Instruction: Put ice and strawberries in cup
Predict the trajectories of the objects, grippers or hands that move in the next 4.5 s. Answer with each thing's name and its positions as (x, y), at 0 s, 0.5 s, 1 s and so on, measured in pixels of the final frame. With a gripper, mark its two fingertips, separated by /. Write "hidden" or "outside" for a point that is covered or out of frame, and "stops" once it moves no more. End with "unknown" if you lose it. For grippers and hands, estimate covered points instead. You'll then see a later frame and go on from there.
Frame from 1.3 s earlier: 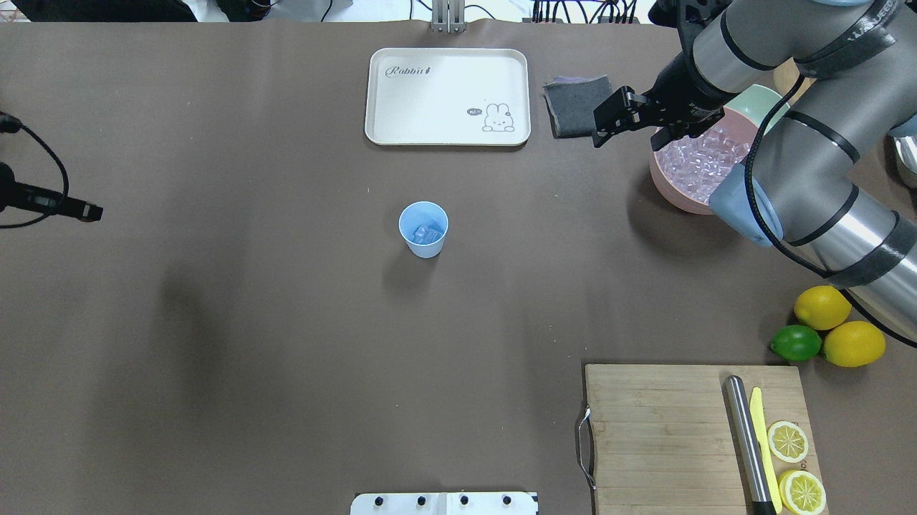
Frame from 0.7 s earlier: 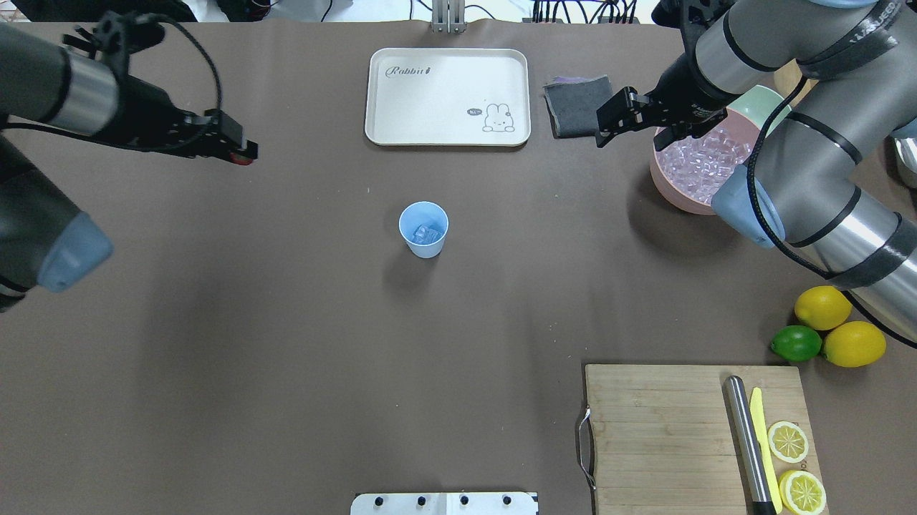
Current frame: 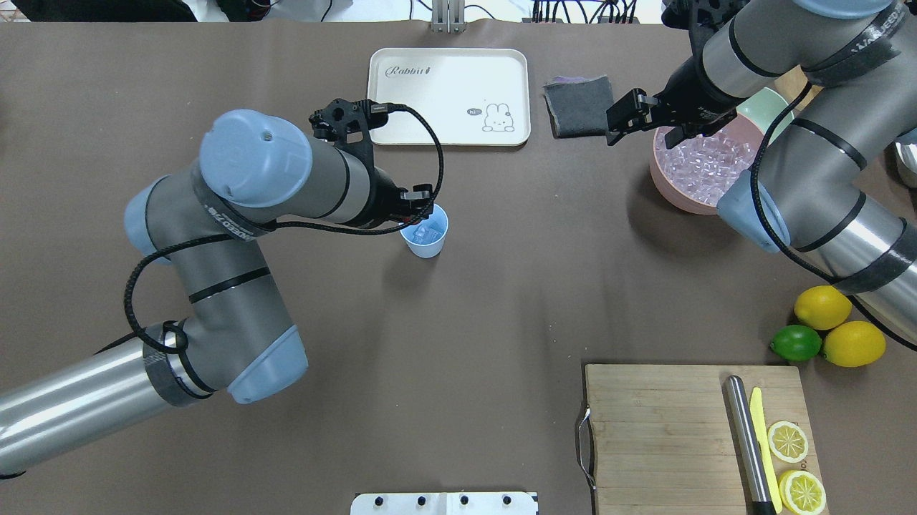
red strawberry: (421, 212) (426, 217) (427, 221) (418, 234) stops
robot's left gripper: (402, 222)/(423, 220) (417, 225)/(438, 223) (414, 223)/(435, 221) (389, 203)/(438, 203) (287, 132)/(340, 139) (70, 92)/(128, 100) outside outside outside outside
robot's right gripper: (609, 141)/(663, 143) (610, 141)/(664, 144) (611, 144)/(665, 146) (612, 145)/(666, 147) (640, 142)/(693, 143) (744, 138)/(797, 133) outside outside outside outside

